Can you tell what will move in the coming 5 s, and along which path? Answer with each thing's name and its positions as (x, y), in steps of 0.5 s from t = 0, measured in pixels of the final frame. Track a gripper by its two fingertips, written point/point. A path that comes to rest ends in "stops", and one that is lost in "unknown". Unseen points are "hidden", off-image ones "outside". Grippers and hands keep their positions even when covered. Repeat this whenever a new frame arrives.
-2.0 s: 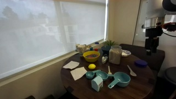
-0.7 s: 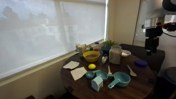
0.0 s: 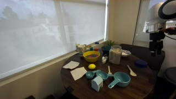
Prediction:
gripper: (159, 54)/(154, 56) (158, 58)/(154, 59) (157, 59)/(153, 60) (157, 59)/(153, 60) (154, 62)/(150, 62) (150, 63)/(146, 63) (146, 63)/(142, 62) (146, 65)/(142, 64) stops

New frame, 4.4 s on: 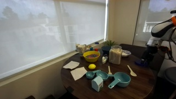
blue jar lid: (141, 63) (141, 63) (141, 63) (141, 63) (141, 63) (141, 63) (140, 62) (138, 61) (137, 60) (136, 59) (136, 58)
gripper: (147, 65)/(143, 64) (148, 65)/(143, 64) (148, 64)/(143, 63) (149, 63)/(144, 61) (149, 63)/(144, 61) (147, 64)/(143, 62) (145, 62)/(144, 61) (144, 59)/(143, 59) (141, 58)/(140, 57) (140, 56)/(140, 56) (139, 54)/(139, 55)

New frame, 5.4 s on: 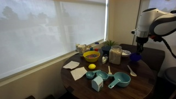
gripper: (138, 53)/(138, 54) (138, 58)/(138, 59) (139, 61)/(139, 62) (136, 58)/(136, 61) (136, 58)/(136, 61) (136, 57)/(133, 61) (136, 62)/(130, 65) (133, 66)/(125, 67) (130, 67)/(122, 68) (131, 68)/(123, 70) (130, 70)/(125, 71)

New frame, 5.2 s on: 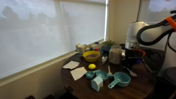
cream spoon: (130, 71) (130, 71) (130, 69) (130, 69) (131, 63) (130, 57) (129, 50) (124, 42) (120, 42) (116, 44) (114, 45)
gripper: (129, 70)/(125, 70) (128, 70)/(127, 70) (128, 68)/(127, 68) (128, 68)/(127, 68) (129, 62)/(128, 62) (130, 55)/(129, 55) (129, 52)/(128, 52) (124, 41)/(123, 41) (118, 41)/(116, 40) (114, 42)/(113, 41) (113, 41)/(112, 41)

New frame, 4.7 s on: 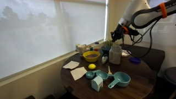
cream spoon: (114, 45) (114, 45) (114, 46) (114, 47) (115, 46) (116, 46) (117, 46) (117, 45) (117, 43) (121, 42) (126, 42)
gripper: (113, 42)/(112, 42) (113, 42)/(112, 42) (112, 44)/(111, 44) (112, 45)/(111, 45) (115, 45)/(114, 45) (117, 44)/(116, 44) (118, 44)/(117, 43) (119, 43)/(117, 43) (118, 42)/(117, 41) (120, 40)/(118, 40) (126, 41)/(125, 41)

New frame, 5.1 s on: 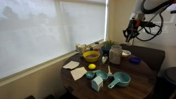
cream spoon: (128, 42) (134, 46) (136, 49) (135, 50) (132, 50) (131, 50) (131, 49) stops
gripper: (128, 42)/(126, 42) (134, 46)/(133, 46) (136, 50)/(135, 49) (135, 49)/(133, 49) (132, 50)/(130, 50) (131, 50)/(130, 50) (131, 48)/(130, 47) (131, 47)/(130, 47) (130, 48)/(129, 48) (130, 48)/(129, 48) (131, 47)/(130, 47)

